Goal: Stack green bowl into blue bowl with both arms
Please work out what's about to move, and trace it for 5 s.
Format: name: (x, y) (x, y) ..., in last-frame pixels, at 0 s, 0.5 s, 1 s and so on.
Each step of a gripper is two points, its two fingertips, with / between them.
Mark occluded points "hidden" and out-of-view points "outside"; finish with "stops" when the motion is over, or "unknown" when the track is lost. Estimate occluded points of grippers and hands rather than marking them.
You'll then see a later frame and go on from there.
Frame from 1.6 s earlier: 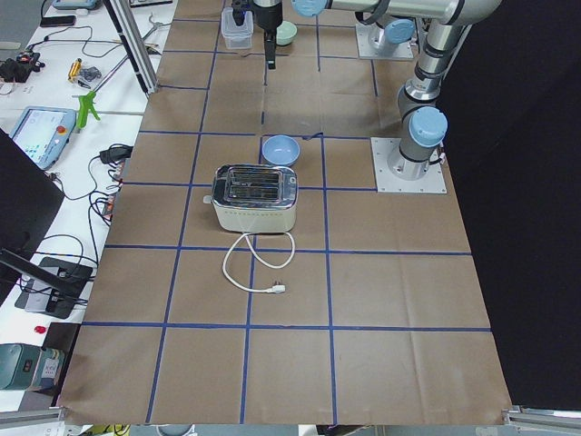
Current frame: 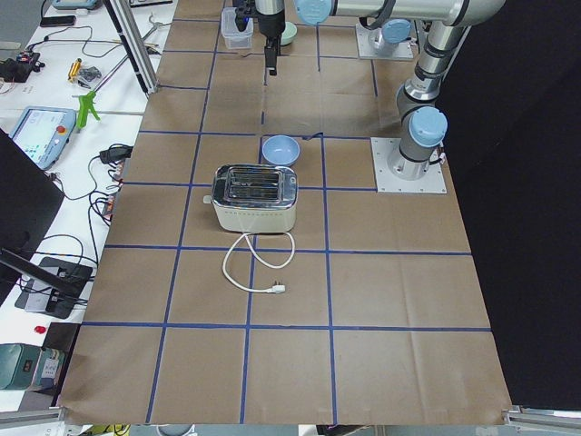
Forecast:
blue bowl: (281, 151) (281, 151) (281, 151) (281, 151) (281, 151) (276, 143) (267, 125) (261, 104) (261, 86) stops
green bowl: (282, 33) (282, 33) (282, 33) (282, 33) (282, 33) (281, 29) (279, 22) (278, 17) hidden hidden hidden
robot's left gripper: (274, 76)/(277, 58) (278, 100)/(281, 83) (282, 126)/(285, 108) (285, 139)/(287, 122) (286, 147)/(288, 131) (284, 145)/(285, 138) (273, 128)/(273, 127) (264, 93)/(265, 93) (265, 74)/(266, 73) (268, 74)/(269, 73) (268, 75)/(272, 67)
robot's right gripper: outside outside outside (284, 13)/(286, 2) (287, 29)/(289, 19) (288, 31)/(290, 23) (286, 24)/(286, 24) (277, 4)/(277, 3) outside stops

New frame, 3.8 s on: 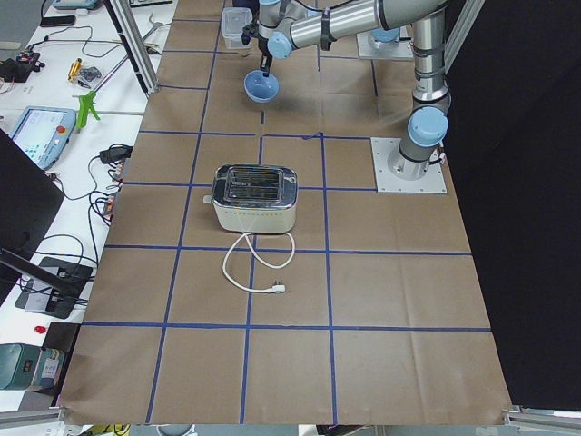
green bowl: hidden hidden hidden hidden hidden (263, 37) (262, 49) (260, 65) (260, 73) (260, 77) (260, 79)
robot's left gripper: (266, 78)/(266, 77) (267, 73)/(267, 73) (269, 77)/(272, 72) (267, 68)/(272, 54) (274, 67)/(279, 51) (280, 70)/(284, 53) stops
robot's right gripper: outside outside outside outside outside (271, 25)/(272, 24) (273, 47)/(273, 47) (267, 62)/(268, 62) (266, 67)/(266, 67) (266, 69)/(266, 67) (260, 50)/(266, 41)

